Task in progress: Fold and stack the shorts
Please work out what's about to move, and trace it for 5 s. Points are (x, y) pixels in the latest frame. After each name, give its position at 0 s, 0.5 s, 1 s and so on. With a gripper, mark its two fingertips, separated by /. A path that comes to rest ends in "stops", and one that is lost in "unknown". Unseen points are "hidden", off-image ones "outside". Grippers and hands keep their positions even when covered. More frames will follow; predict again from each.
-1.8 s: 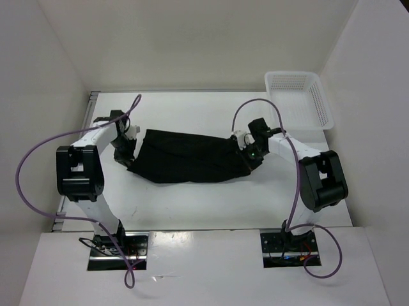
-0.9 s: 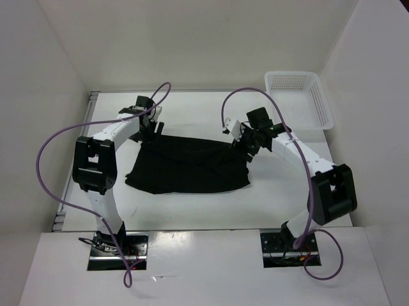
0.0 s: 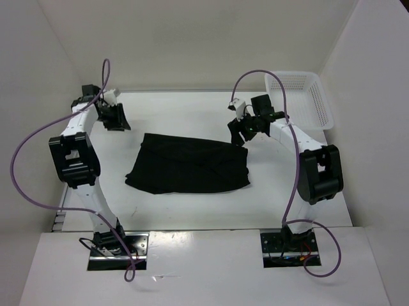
black shorts: (185, 166) (185, 166) (185, 166) (185, 165) (184, 163) (184, 159) (187, 158) (189, 157) (189, 157) (189, 159) (189, 161)
robot's left gripper: (126, 129)/(132, 128) (141, 143)/(148, 141) (147, 144)/(149, 144) (146, 140)/(146, 140) (136, 128)/(136, 128) (144, 128)/(144, 128) (137, 121)/(153, 121) (132, 165)/(145, 163) (136, 170)/(137, 170) (132, 162)/(132, 162) (133, 187)/(133, 187)
robot's right gripper: (232, 142)/(240, 134) (233, 150)/(242, 142) (233, 149)/(242, 140) (234, 152)/(236, 150) (234, 153)/(234, 153) (236, 145)/(236, 145) (238, 140)/(244, 136) (238, 139)/(244, 134) (239, 145)/(245, 140) (240, 142)/(242, 141) (241, 139)/(243, 138)

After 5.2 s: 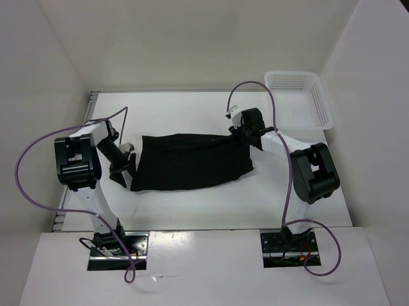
black shorts: (190, 161) (190, 161) (190, 161) (190, 161) (189, 160) (190, 159) (190, 159) (190, 159) (188, 158) (196, 156) (207, 156)
robot's left gripper: (126, 187)/(138, 182) (132, 141)/(148, 140) (141, 140)/(149, 140) (149, 142)/(149, 142) (145, 137)/(145, 137) (142, 134)/(147, 134) (139, 135)/(146, 135) (136, 142)/(144, 142) (137, 149)/(145, 148) (142, 150)/(149, 149) (172, 146)/(179, 147)
robot's right gripper: (239, 141)/(244, 136) (237, 141)/(244, 135) (237, 138)/(240, 135) (239, 137)/(239, 137) (239, 136)/(239, 136) (233, 132)/(249, 122) (240, 150)/(257, 149) (234, 160)/(248, 161) (239, 159)/(239, 159) (248, 148)/(248, 148) (262, 131)/(262, 131)

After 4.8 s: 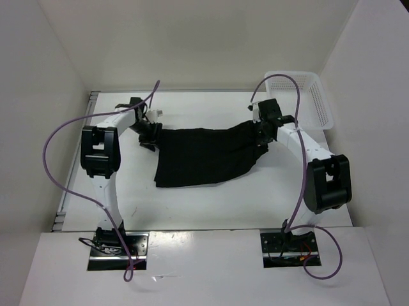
robot's left gripper: (156, 151)/(163, 150) (184, 146)/(189, 146) (187, 146)/(189, 146) (186, 146)/(190, 146) (184, 144)/(189, 144) (182, 142)/(187, 143) (172, 135)/(186, 137) (160, 138)/(175, 138) (167, 151)/(179, 149) (171, 149)/(180, 147) (177, 145)/(177, 145)
robot's right gripper: (258, 143)/(258, 143) (248, 124)/(248, 124) (203, 145)/(203, 145) (199, 149)/(199, 149) (176, 151)/(184, 135) (200, 139)/(208, 130) (198, 145)/(205, 136) (202, 144)/(202, 143) (199, 138)/(199, 138) stops

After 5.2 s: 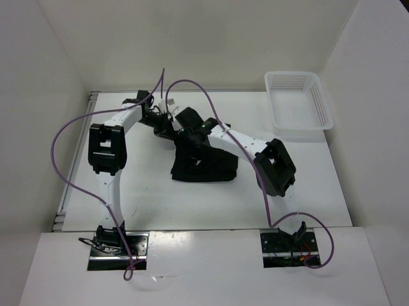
robot's left gripper: (178, 140)/(178, 140) (189, 127)/(191, 127) (190, 134)/(196, 134) (167, 117)/(180, 118) (176, 143)/(189, 145) (178, 161)/(190, 162) (185, 162)/(185, 162) (181, 160)/(181, 160) (175, 180)/(178, 180) (166, 149)/(180, 149) (178, 141)/(191, 145)
robot's right gripper: (199, 138)/(199, 138) (199, 130)/(199, 130) (196, 124)/(196, 124) (184, 121)/(198, 109) (216, 150)/(226, 139) (222, 177)/(230, 168) (226, 175)/(233, 168) (228, 175)/(233, 171) (233, 173)/(233, 173) (226, 174)/(232, 164) (230, 179)/(235, 170)

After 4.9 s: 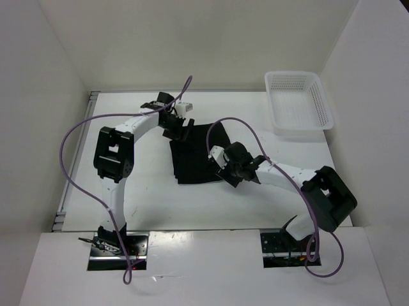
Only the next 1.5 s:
robot's left gripper: (179, 140)/(192, 144) (183, 136)/(183, 136) (173, 127)/(185, 130) (139, 100)/(157, 103)
robot's right gripper: (229, 180)/(235, 171) (231, 173)/(231, 173) (228, 175)/(233, 165) (251, 111)/(273, 100)

